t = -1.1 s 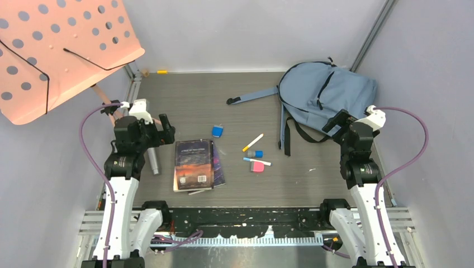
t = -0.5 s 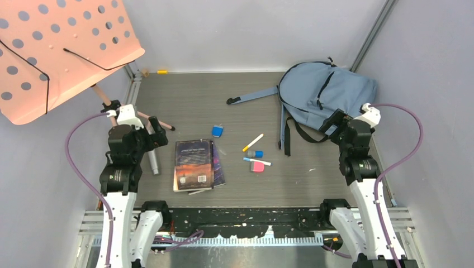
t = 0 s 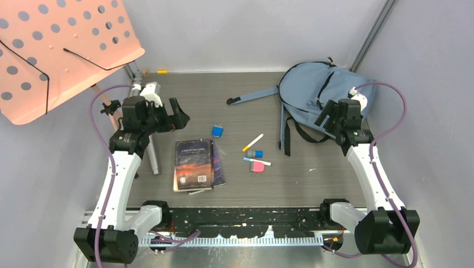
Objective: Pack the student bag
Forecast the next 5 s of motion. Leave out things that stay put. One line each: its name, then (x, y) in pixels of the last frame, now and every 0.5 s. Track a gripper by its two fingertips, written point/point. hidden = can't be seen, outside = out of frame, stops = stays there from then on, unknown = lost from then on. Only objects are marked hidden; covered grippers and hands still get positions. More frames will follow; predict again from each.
blue backpack: (326, 96) (329, 90) (332, 85) (335, 80) (338, 74) (318, 92) (306, 103) (299, 110) (291, 113) (278, 120) (279, 119)
robot's left gripper: (168, 120)/(189, 117) (179, 126)/(198, 125) (179, 128)/(198, 126) (182, 129)/(201, 126) (187, 128)/(204, 126) (212, 120)/(229, 122) (255, 98)/(270, 97) (272, 97)/(273, 97) (278, 82)/(278, 82) (259, 88)/(269, 91) (221, 113)/(239, 113)
robot's right gripper: (320, 120)/(338, 129) (292, 102)/(308, 105) (277, 101)/(293, 96) (289, 96)/(289, 95) (325, 55)/(326, 55) (299, 90)/(299, 90) (280, 106)/(280, 106) (279, 114)/(282, 113) (289, 116)/(309, 114) (298, 118)/(321, 121) (302, 119)/(323, 124)

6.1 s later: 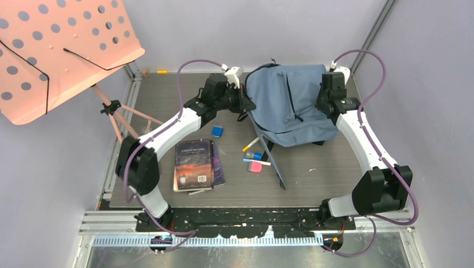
blue backpack: (292, 105) (312, 80) (314, 87) (301, 120) (300, 123) stops
robot's left gripper: (255, 107)/(256, 107) (286, 85)/(287, 85) (276, 111)/(277, 111) (257, 119)/(266, 124) (264, 121)/(279, 135) (277, 134)/(288, 145) (284, 131)/(293, 141) (289, 136)/(293, 140) (291, 139)/(291, 139) stops
robot's right gripper: (323, 104)/(323, 104) (350, 65)/(350, 65) (343, 91)/(343, 91) (321, 119)/(333, 124) (313, 122)/(330, 130) (300, 133)/(310, 137) (299, 132)/(308, 136) (298, 135)/(304, 139) (300, 136)/(300, 136) (303, 127)/(303, 127) (303, 117)/(303, 117)

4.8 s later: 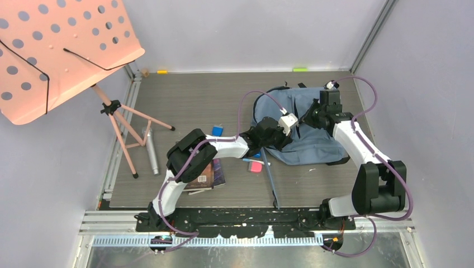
robot's left gripper: (292, 141)/(293, 141) (292, 141)/(292, 141) (291, 142)/(291, 142) (284, 141)/(291, 148) (285, 117)/(301, 125) (281, 119)/(298, 124) (284, 117)/(295, 120) (283, 123)/(284, 124) stops
robot's right gripper: (303, 120)/(303, 120) (303, 109)/(303, 109) (303, 94)/(303, 94) (296, 89)/(307, 92) (309, 94)/(329, 101) (308, 117)/(326, 124) (305, 119)/(322, 125) (295, 125)/(313, 128) (294, 125)/(313, 126) (289, 125)/(308, 125) (301, 122)/(314, 122)

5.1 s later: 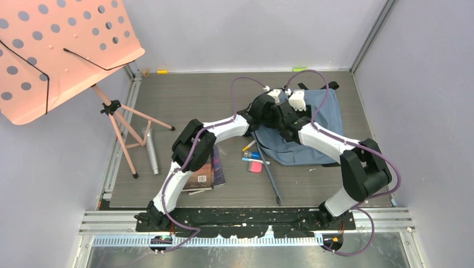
blue backpack: (298, 127) (301, 127) (300, 132) (304, 134) (315, 135) stops
robot's left gripper: (283, 123)/(283, 123) (286, 123)/(287, 123) (276, 118)/(288, 124) (250, 114)/(264, 129) (243, 137)/(253, 151) (245, 146)/(250, 156) (245, 152)/(249, 159) (247, 152)/(251, 159) (249, 153)/(252, 159) (249, 153)/(252, 158) (245, 150)/(249, 155)
robot's right gripper: (303, 121)/(313, 121) (311, 115)/(311, 115) (311, 118)/(311, 118) (322, 118)/(322, 118) (331, 119)/(331, 119) stops

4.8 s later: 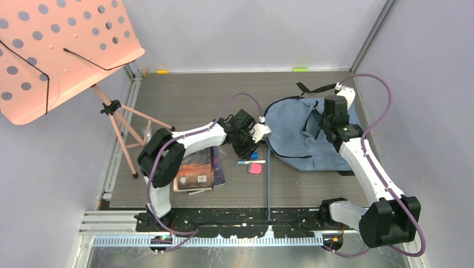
blue backpack: (314, 134) (312, 135) (310, 135) (308, 136) (306, 137) stops
grey glue stick with blue cap: (250, 155) (252, 153) (262, 146) (280, 137) (298, 127) (305, 128) (306, 132) stops
robot's left gripper: (247, 153)/(249, 158) (244, 153)/(249, 156) (252, 152)/(258, 155) (284, 133)/(290, 134) (298, 127)/(304, 128) (302, 131)/(311, 133) (289, 134)/(301, 139) (262, 126)/(274, 143) (241, 157)/(247, 175) (249, 160)/(252, 178) (251, 162)/(253, 179)
robot's right gripper: (328, 120)/(328, 120) (326, 121)/(327, 121) (318, 123)/(318, 123) (315, 125)/(315, 125) stops

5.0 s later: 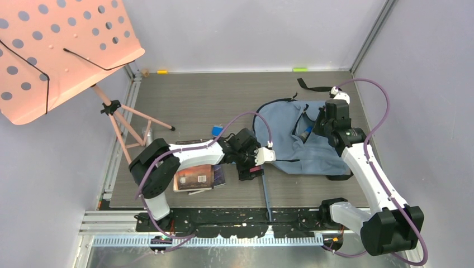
pink eraser: (254, 169) (254, 169) (259, 165) (270, 156) (282, 147) (295, 139) (301, 135) (306, 133) stops
robot's left gripper: (251, 162)/(253, 179) (251, 163)/(252, 179) (249, 165)/(251, 178) (250, 163)/(252, 173) (259, 156)/(264, 164) (291, 139)/(298, 145) (295, 133)/(302, 138) (300, 135)/(307, 140) (298, 136)/(310, 144) (291, 129)/(304, 140) (263, 139)/(273, 154)

